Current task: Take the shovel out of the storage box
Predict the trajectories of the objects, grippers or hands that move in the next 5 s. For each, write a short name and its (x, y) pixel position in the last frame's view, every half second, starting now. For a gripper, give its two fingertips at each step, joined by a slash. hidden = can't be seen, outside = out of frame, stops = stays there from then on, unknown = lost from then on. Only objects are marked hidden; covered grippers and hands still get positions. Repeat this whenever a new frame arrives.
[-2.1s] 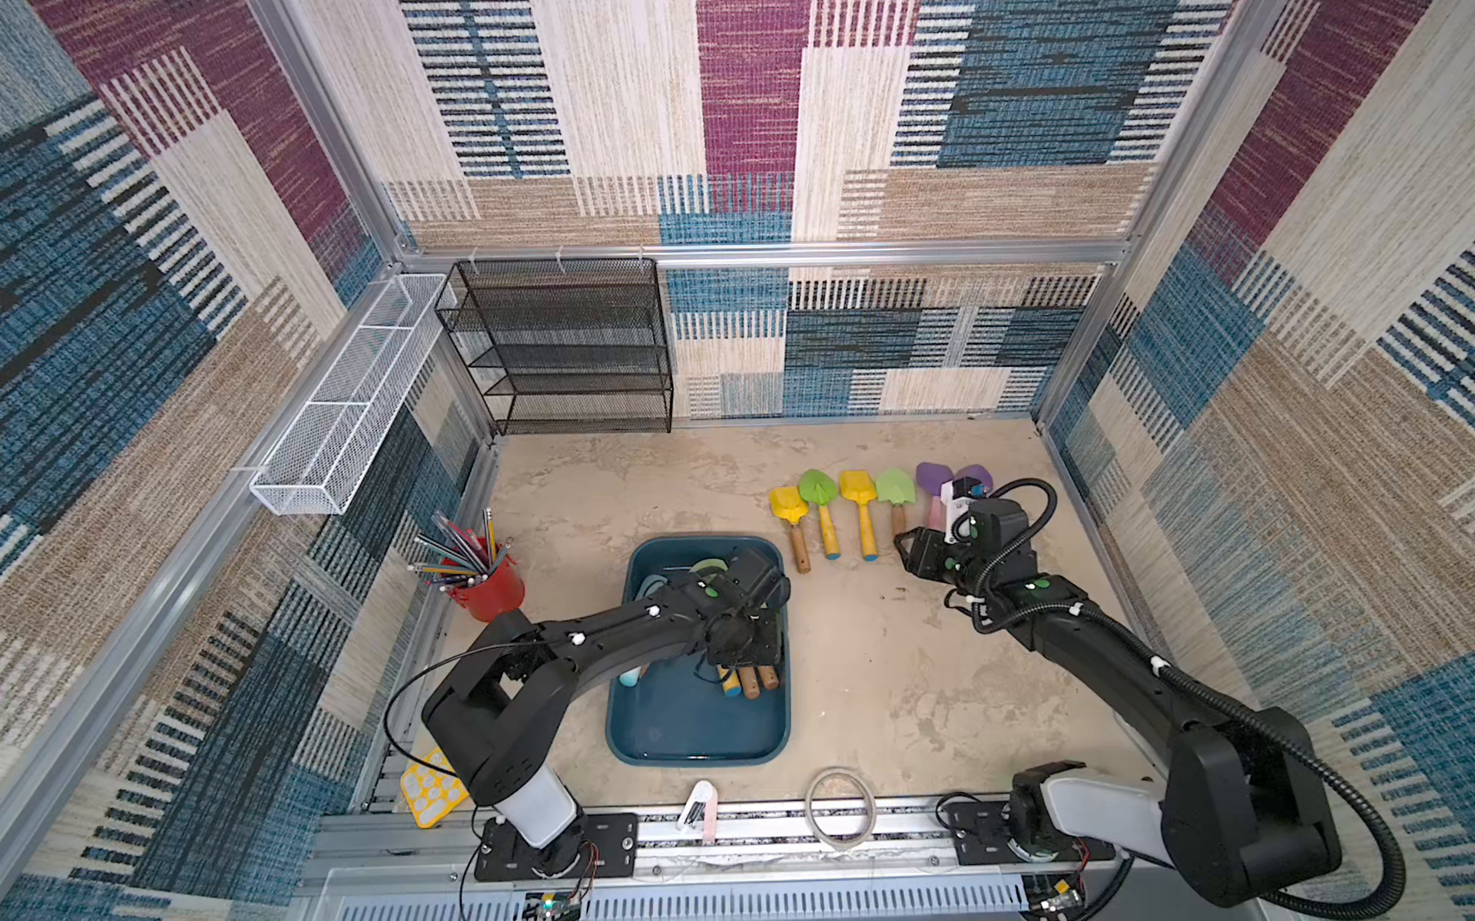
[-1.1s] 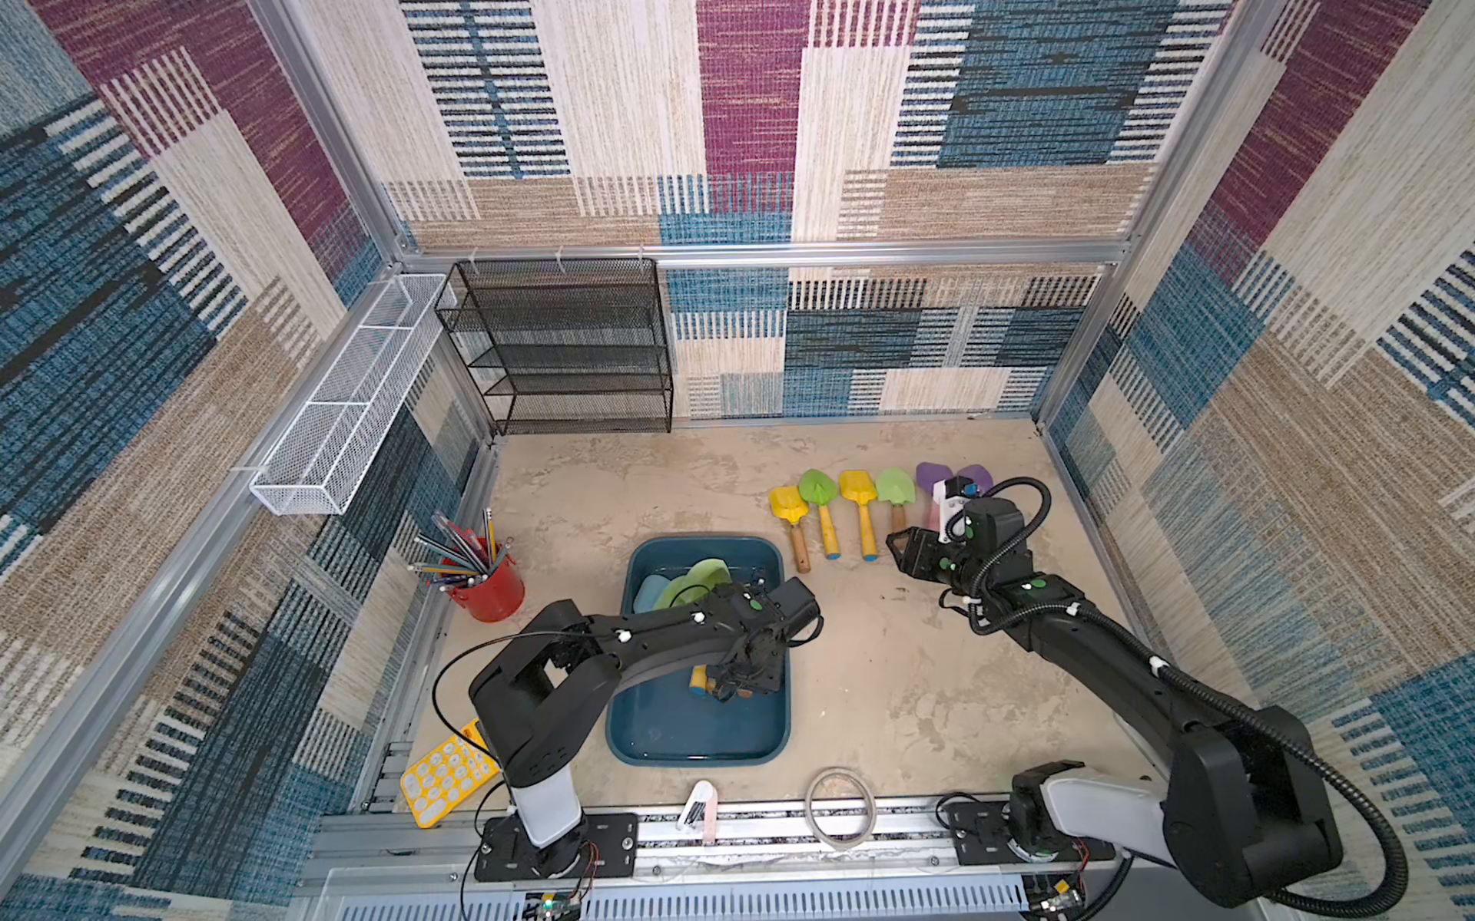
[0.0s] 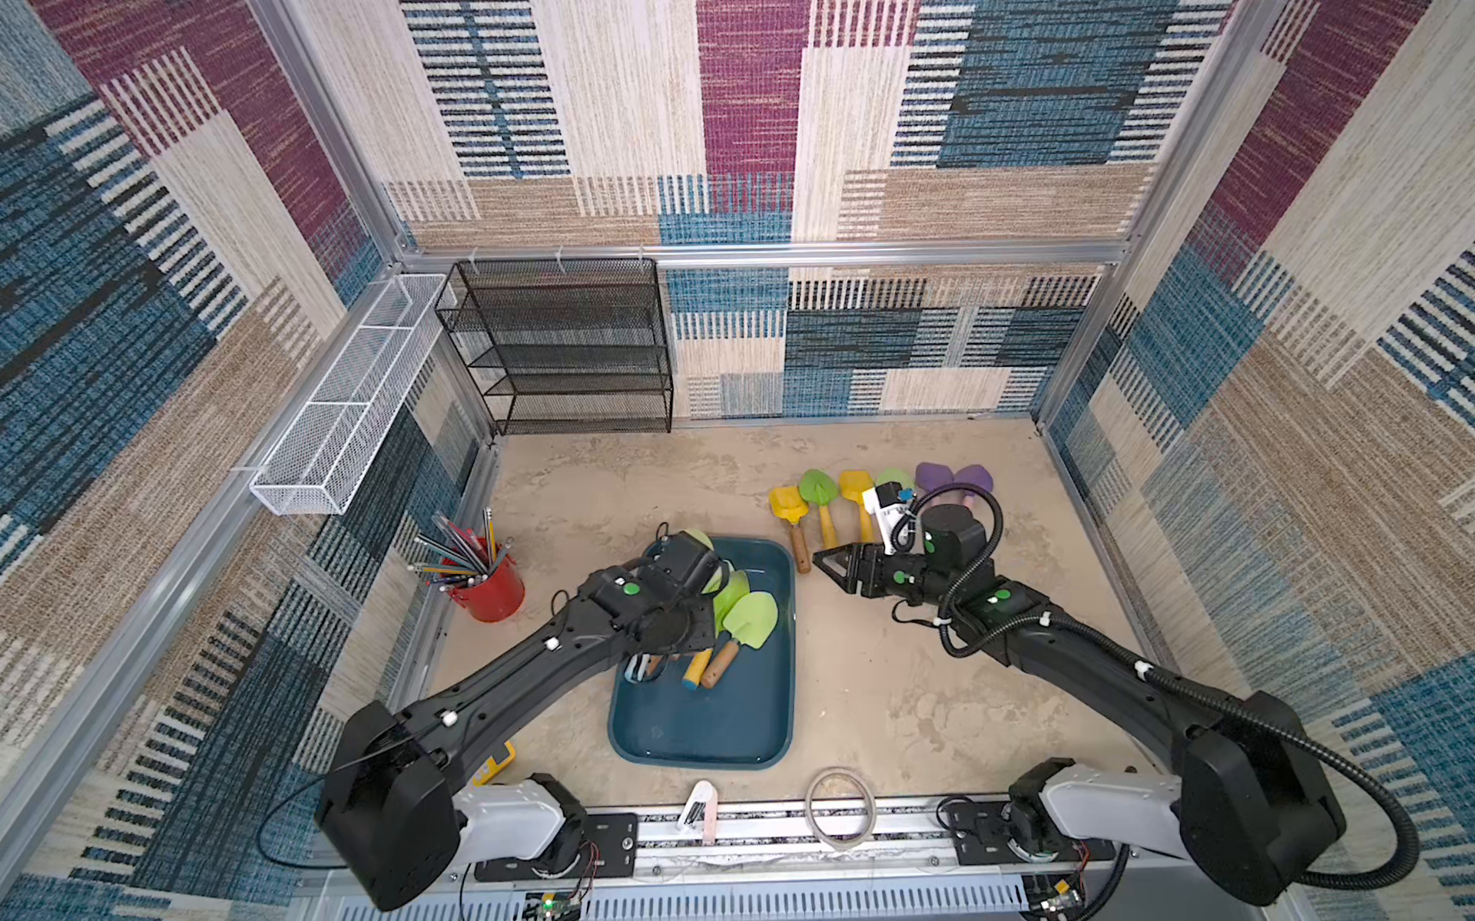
light green shovel with wooden handle: (691, 592) (686, 575) (705, 570) (722, 567) (726, 564) (736, 560) (761, 548) (807, 557) (838, 589) (836, 616) (829, 631)
robot's left gripper: (686, 633)/(701, 631) (695, 623)/(707, 617) (721, 611)/(728, 605) (733, 605)/(737, 600) (737, 606)/(741, 601) (721, 607)/(737, 595) (696, 630)/(719, 622) (707, 649)/(733, 647) (711, 657)/(738, 660) (718, 667)/(745, 673) (723, 672)/(750, 679)
robot's right gripper: (814, 558)/(834, 557) (754, 578)/(767, 577) (728, 576)/(733, 579) (721, 576)/(722, 580) (720, 574)/(719, 577) (726, 569)/(725, 571) (753, 549)/(756, 551) (802, 558)/(811, 559) (833, 608)/(843, 609) (833, 642)/(844, 642) (827, 645)/(838, 645)

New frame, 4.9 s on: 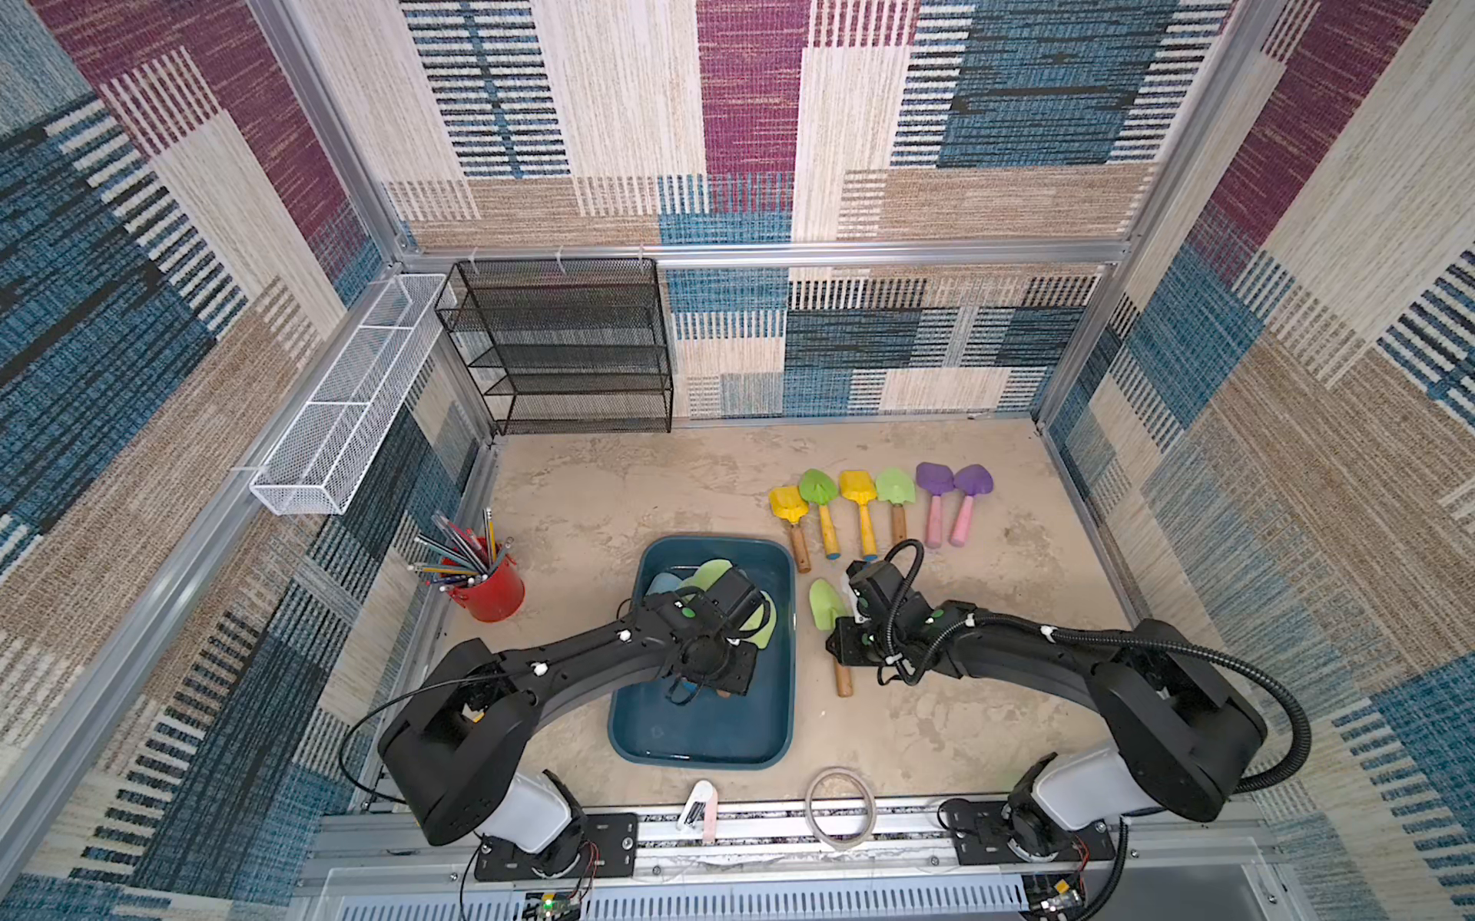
light green shovel with wooden handle: (740, 635) (740, 635) (740, 635) (740, 635) (740, 635) (740, 635) (738, 631) (717, 616) (692, 594) (704, 588) (722, 583)
robot's left gripper: (723, 672)/(750, 679) (722, 678)/(748, 685) (719, 678)/(746, 685) (724, 674)/(746, 681) (722, 672)/(742, 682) (723, 672)/(740, 681) (721, 670)/(734, 677) (701, 648)/(716, 653) (683, 641)/(697, 641) (703, 635)/(713, 630) (729, 625)/(735, 619)
robot's right gripper: (829, 646)/(840, 646) (820, 642)/(833, 642) (814, 641)/(830, 641) (822, 622)/(839, 622) (826, 627)/(843, 628) (825, 627)/(842, 627) (826, 623)/(843, 624) (813, 610)/(838, 610) (778, 604)/(797, 604) (751, 606)/(761, 606) (734, 599)/(739, 601)

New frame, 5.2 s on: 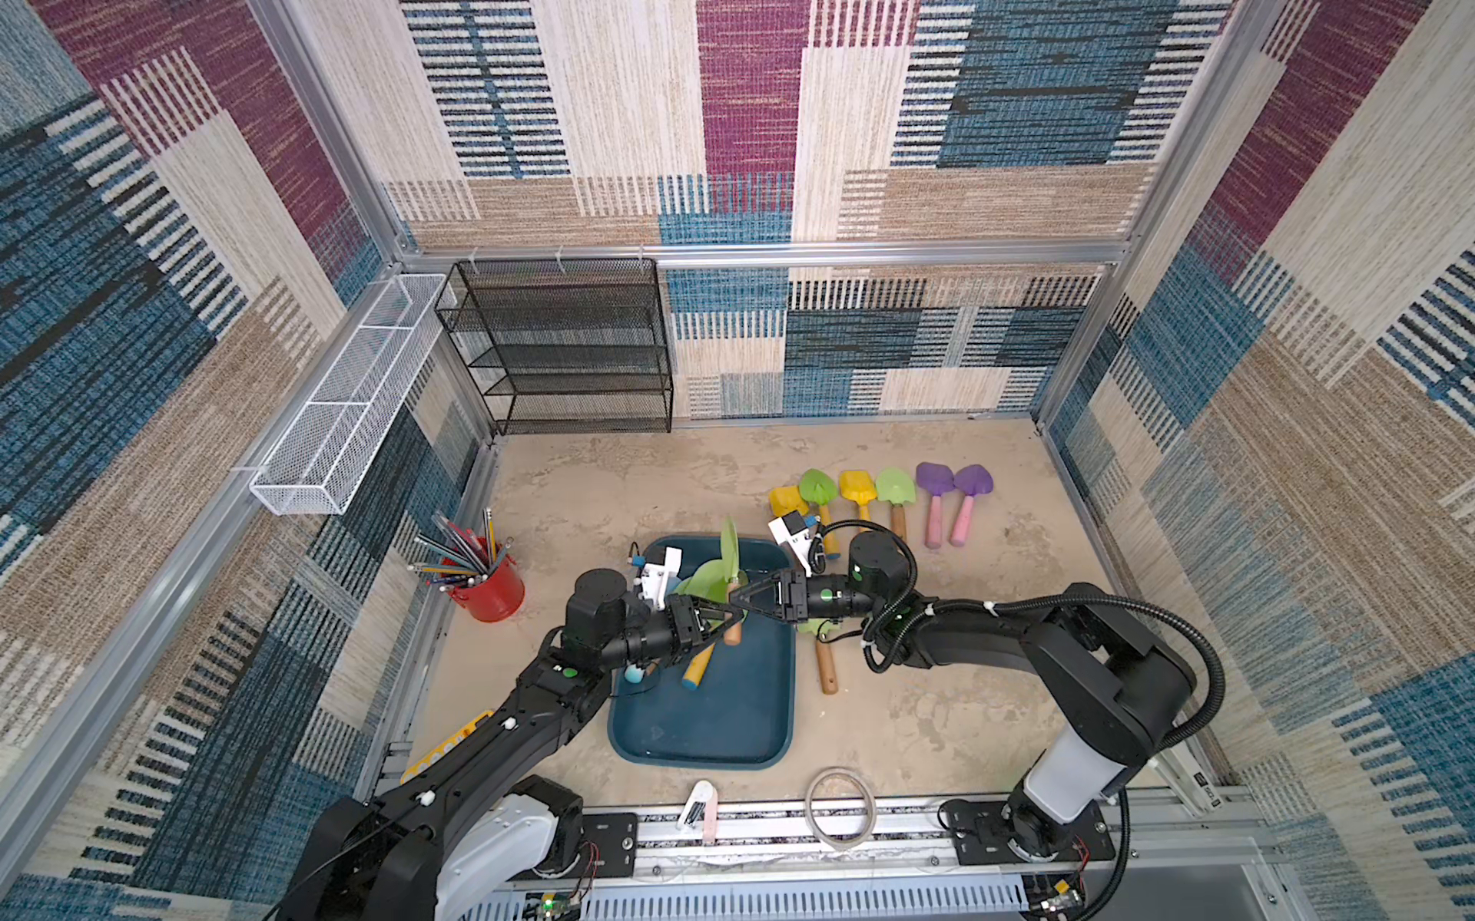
light green shovel with wooden handle: (731, 580) (734, 577) (745, 571) (772, 564) (820, 568) (854, 581) (865, 601) (868, 620) stops
robot's left gripper: (736, 619)/(740, 613) (741, 618)/(744, 612) (731, 609)/(741, 599) (692, 644)/(713, 635) (686, 650)/(712, 646) (684, 656)/(713, 659) (687, 660)/(713, 665) (695, 667)/(720, 673) (705, 670)/(729, 677) stops
robot's right gripper: (730, 598)/(734, 601) (727, 594)/(728, 598) (733, 592)/(733, 595) (761, 578)/(764, 581) (809, 585)/(817, 587) (849, 603)/(860, 604) (861, 629)/(873, 629) stops

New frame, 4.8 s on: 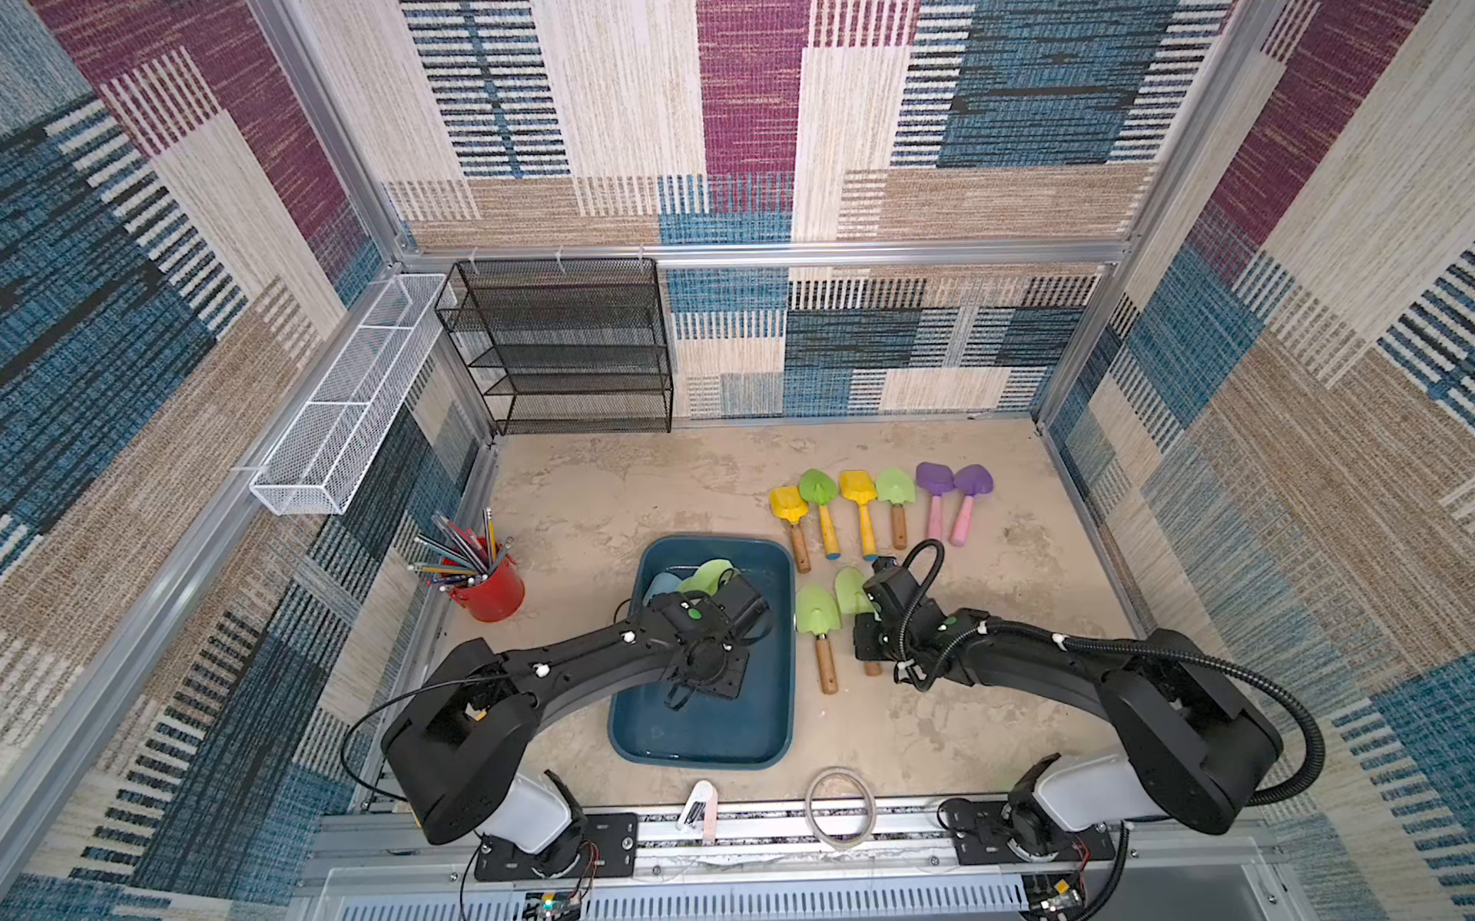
green shovel with yellow handle: (719, 622) (719, 622) (720, 622) (726, 621) (724, 604) (709, 586) (720, 578) (736, 571) (740, 569) (745, 571) (763, 564)
robot's left gripper: (705, 674)/(730, 681) (704, 675)/(729, 682) (703, 672)/(725, 679) (707, 674)/(720, 679) (703, 657)/(718, 662) (696, 647)/(710, 646) (724, 638)/(733, 633) (745, 624)/(750, 618) stops
robot's right gripper: (857, 635)/(872, 635) (860, 638)/(878, 638) (861, 626)/(882, 627) (861, 623)/(881, 624) (844, 612)/(865, 613) (790, 596)/(806, 597) (753, 604)/(761, 606) (738, 596)/(742, 601) (737, 587)/(736, 591) (736, 582)/(735, 587) (756, 571)/(755, 575)

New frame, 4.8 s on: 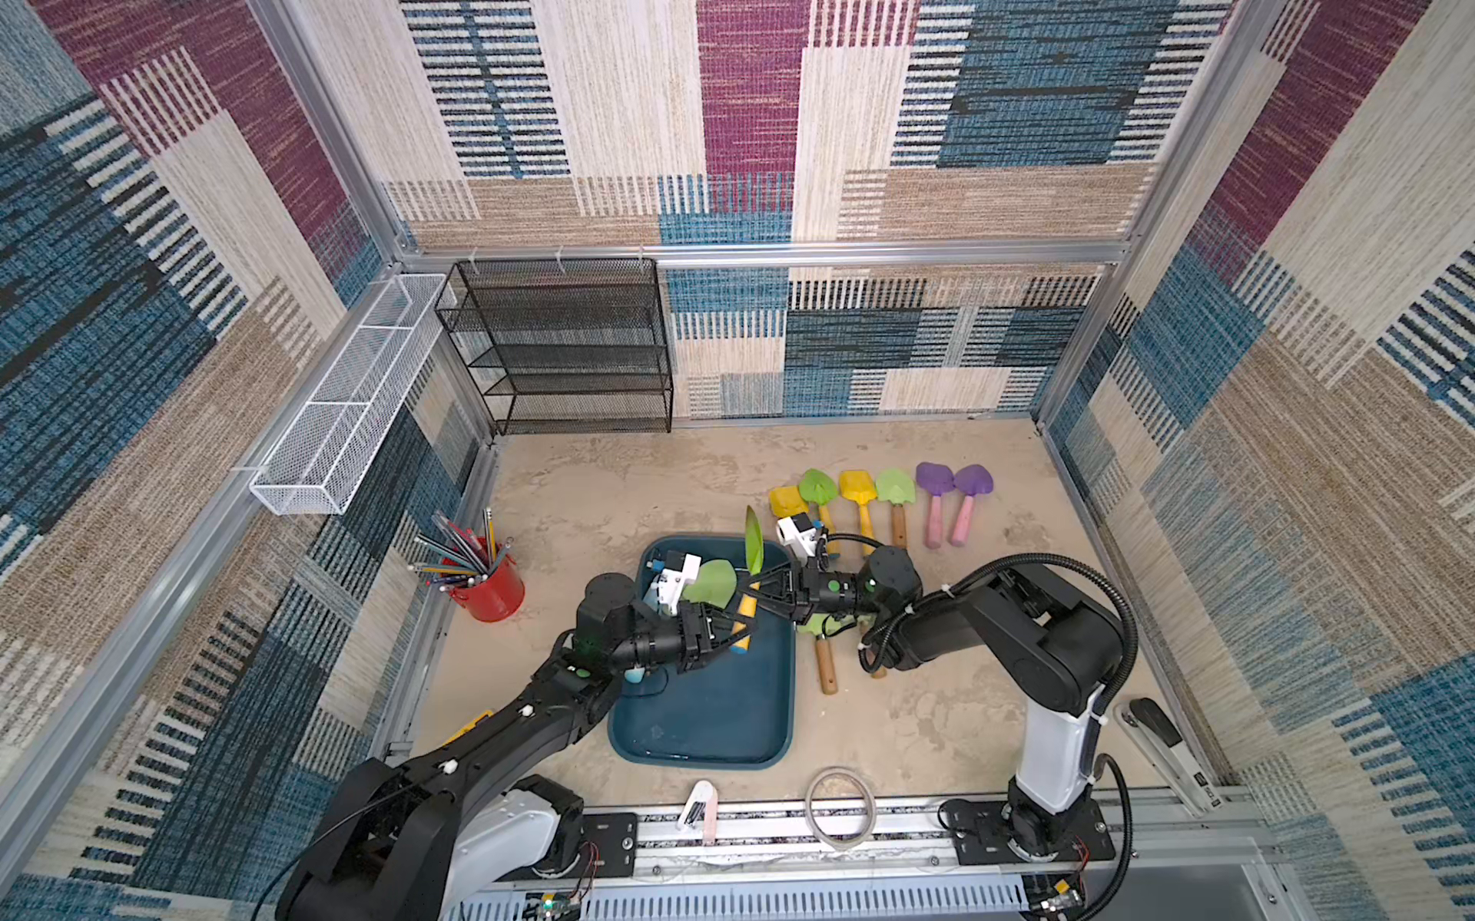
green shovel with yellow handle: (749, 573) (779, 553) (818, 553) (853, 565) (887, 577) (899, 595) (901, 612) stops
robot's left gripper: (750, 631)/(754, 624) (709, 622)/(729, 614) (670, 635)/(696, 631) (669, 634)/(696, 634) (689, 644)/(715, 648) stops
robot's right gripper: (741, 584)/(740, 589) (770, 561)/(770, 564) (804, 567)/(810, 568) (847, 585)/(855, 586) (879, 594)/(889, 595) (897, 608)/(907, 609) (899, 621)/(910, 622) (898, 622)/(910, 624) (895, 617)/(920, 620) (899, 601)/(925, 604) (900, 590)/(925, 594)

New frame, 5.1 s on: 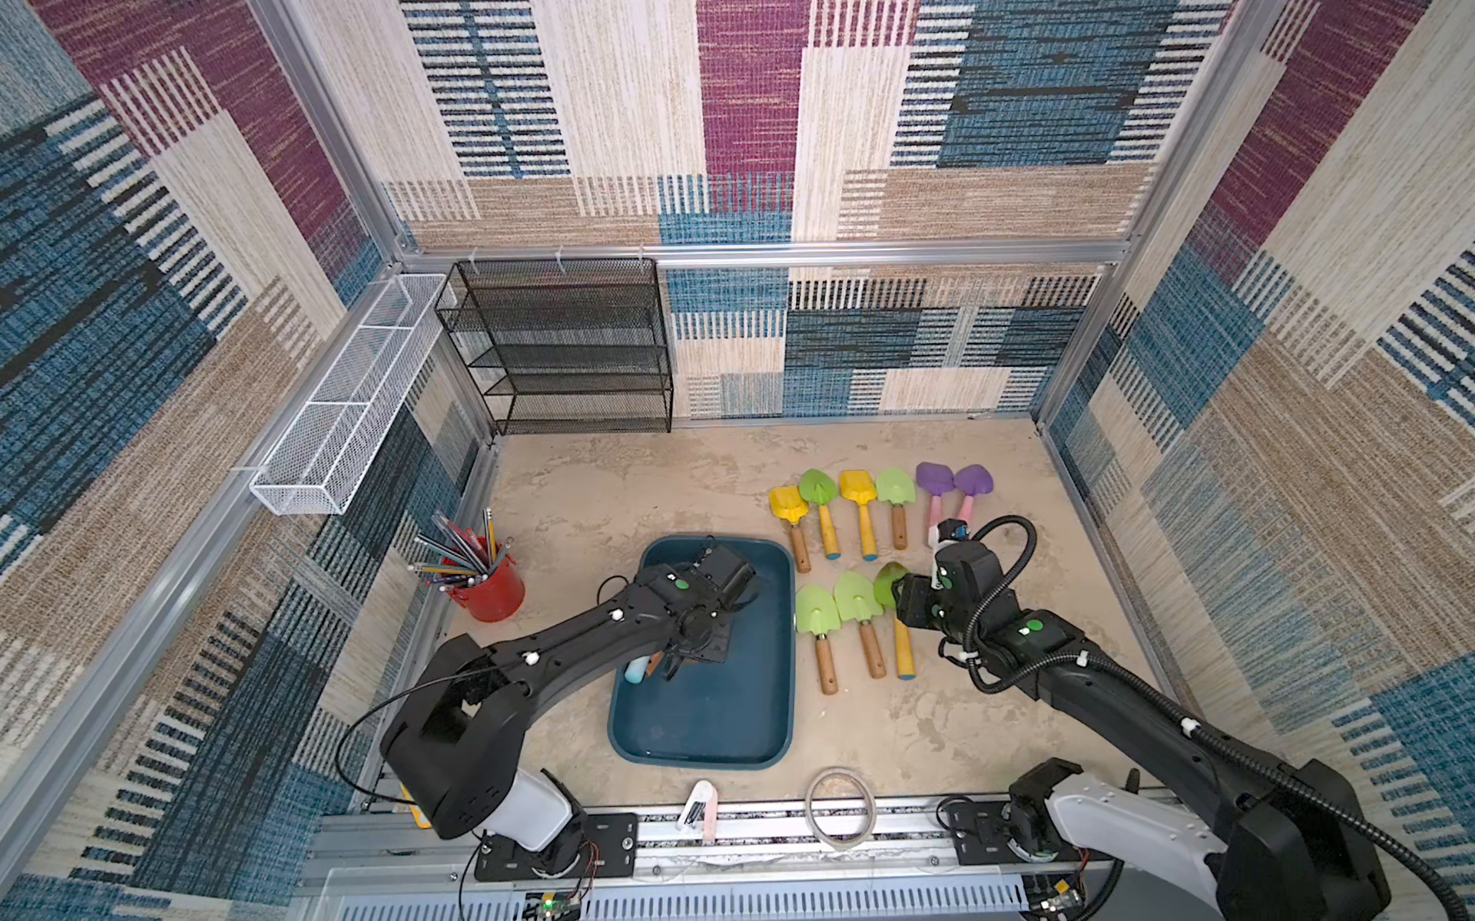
light green pointed shovel with wooden handle: (708, 603) (708, 590) (717, 586) (729, 580) (740, 573) (747, 571) (747, 571) (763, 566) (788, 566) (825, 566) (848, 567)
robot's left gripper: (691, 639)/(705, 642) (697, 634)/(711, 634) (714, 631)/(726, 627) (732, 624)/(739, 618) (747, 614)/(751, 607) (753, 612)/(755, 605) (754, 613)/(757, 607) (723, 611)/(741, 602) (683, 629)/(710, 623) (669, 630)/(700, 631) (662, 627)/(692, 633)
robot's right gripper: (893, 586)/(921, 590) (852, 580)/(876, 582) (804, 585)/(818, 586) (769, 595)/(777, 598) (753, 591)/(756, 596) (742, 582)/(742, 587) (739, 582)/(738, 586) (756, 576)/(756, 579) (779, 572)/(780, 576) (814, 581)/(818, 584) (844, 592)/(850, 595)

